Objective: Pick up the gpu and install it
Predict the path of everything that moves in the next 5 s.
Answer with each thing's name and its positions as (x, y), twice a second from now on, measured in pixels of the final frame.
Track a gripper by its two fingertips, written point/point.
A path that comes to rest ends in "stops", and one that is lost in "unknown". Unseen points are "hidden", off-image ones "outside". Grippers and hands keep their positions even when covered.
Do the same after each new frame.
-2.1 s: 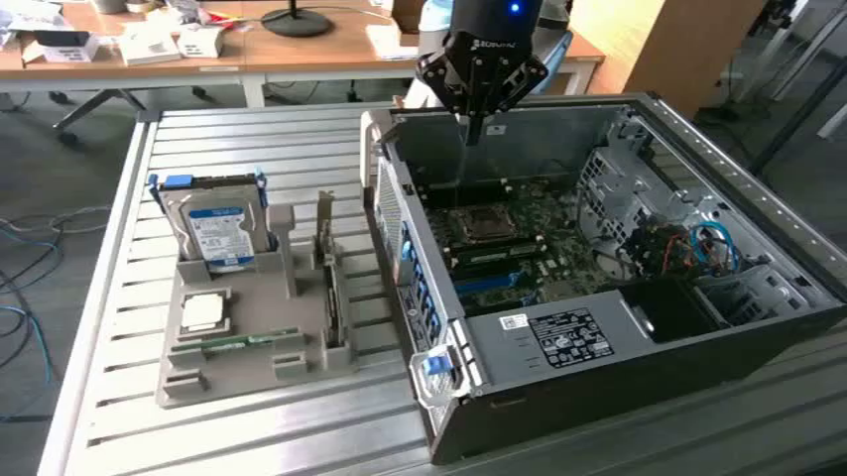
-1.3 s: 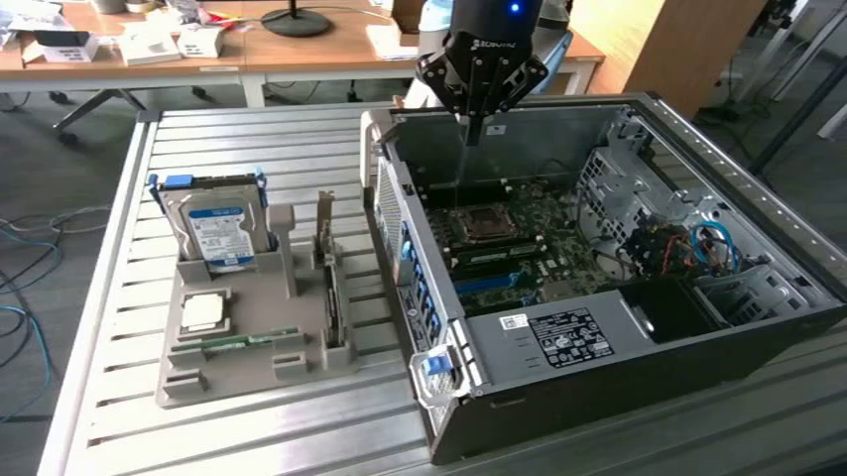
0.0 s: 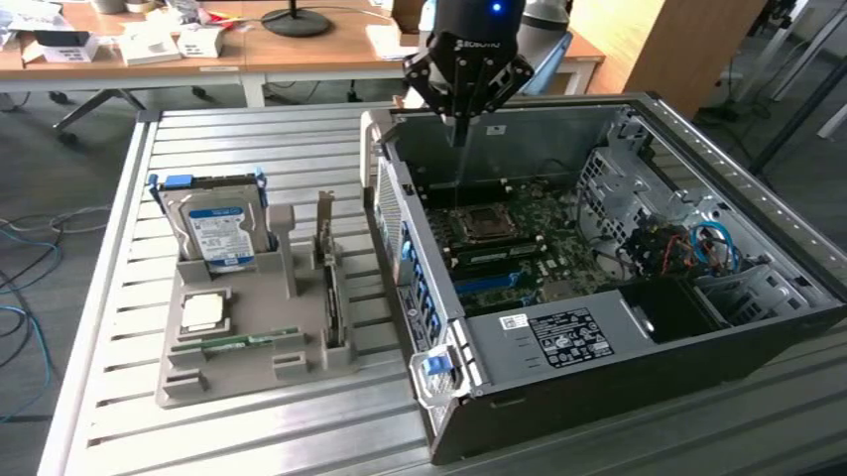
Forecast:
gripper: (454, 139)/(454, 139) (442, 140)/(442, 140) (428, 141)/(427, 141) (411, 143)/(410, 144) (394, 145)/(393, 145) (376, 148)/(375, 148) (358, 150)/(357, 150) (342, 152)/(341, 152) (327, 153)/(327, 153) (318, 154)/(318, 154) (318, 154)/(318, 154)

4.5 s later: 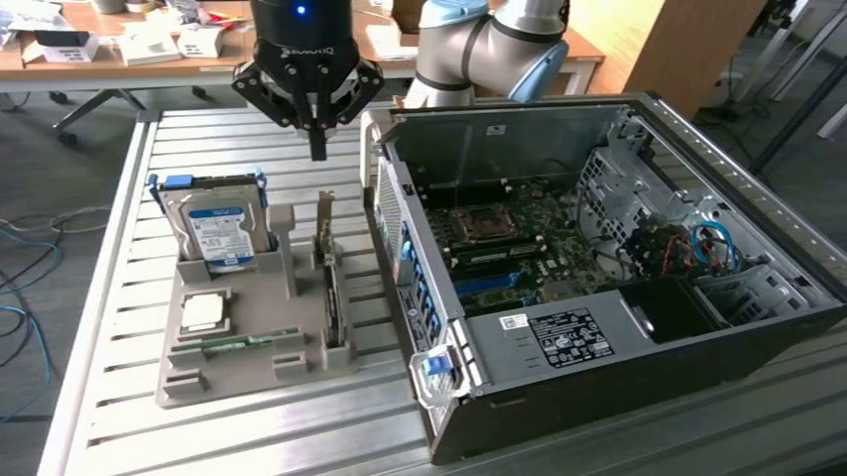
gripper: (318, 154)/(318, 154) (318, 154)/(318, 154) (319, 159)/(318, 159) (320, 167)/(320, 167) (321, 176)/(320, 176) (321, 183)/(321, 183) (322, 190)/(321, 190) stops

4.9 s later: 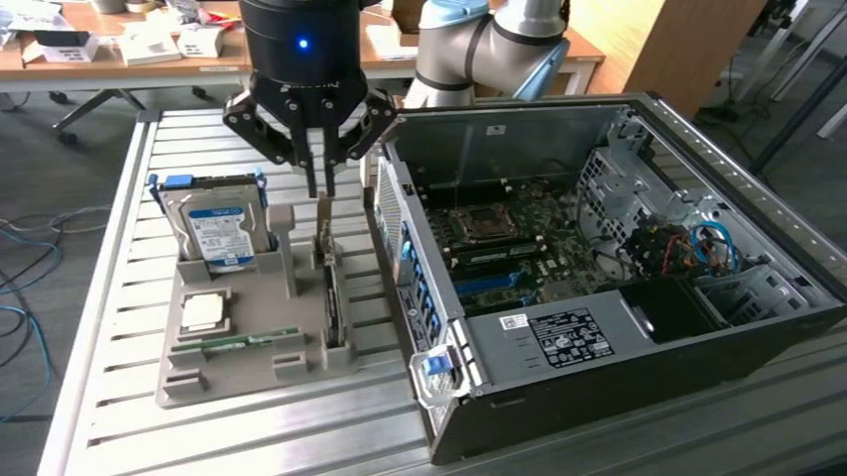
gripper: (326, 191)/(318, 191) (337, 190)/(307, 192) (345, 188)/(298, 191) (345, 192)/(298, 196) (346, 199)/(299, 203) (346, 206)/(300, 210) (346, 213)/(301, 216) (346, 219)/(302, 223) (347, 225)/(303, 229) (347, 231)/(304, 235) (347, 237)/(305, 241)

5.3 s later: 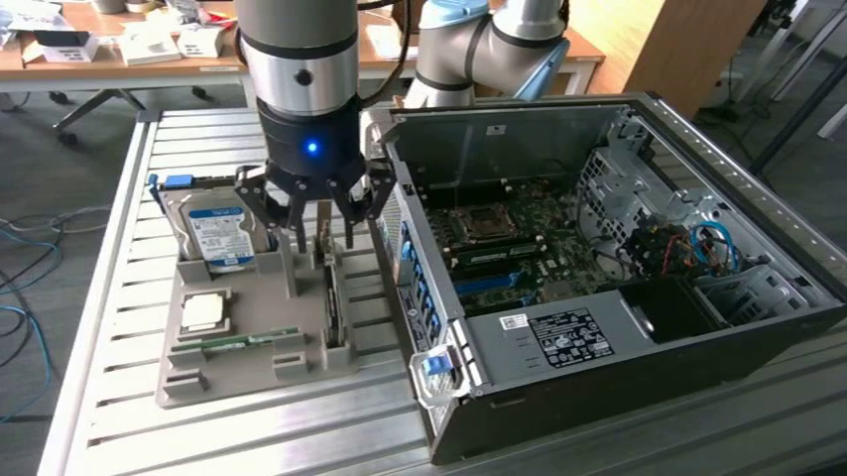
gripper: (347, 241)/(305, 244) (347, 246)/(306, 250) (347, 252)/(307, 255) (348, 257)/(307, 261) (348, 262)/(308, 266) (348, 263)/(308, 267) (348, 266)/(309, 270) (348, 268)/(309, 272) (349, 270)/(310, 273) (349, 273)/(310, 277) (349, 278)/(311, 282)

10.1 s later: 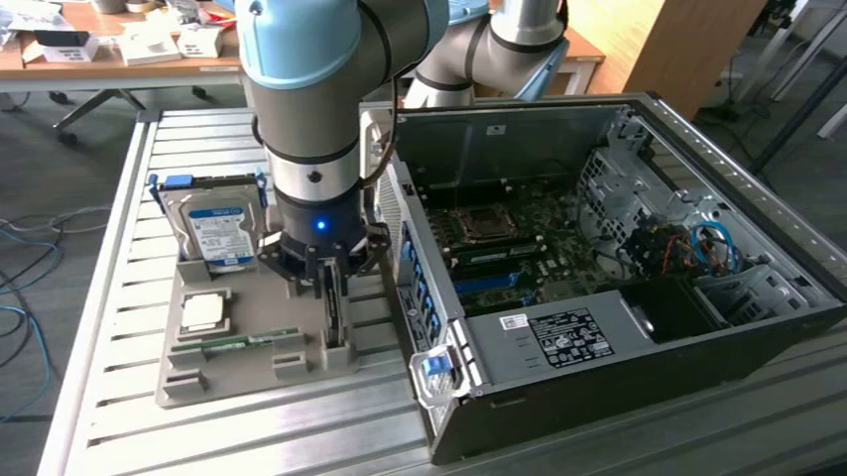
graphics card with metal bracket: (330, 280) (330, 280) (331, 280) (331, 280) (332, 280) (332, 280) (332, 280) (332, 280) (332, 277) (331, 270) (329, 259)
gripper: (346, 287)/(317, 290) (343, 288)/(320, 290) (343, 288)/(320, 290) (343, 288)/(320, 290) (340, 288)/(324, 290) (339, 288)/(325, 290) (339, 288)/(325, 290) (339, 288)/(325, 290) (339, 287)/(325, 288) (338, 280)/(324, 282) (338, 271)/(323, 272)

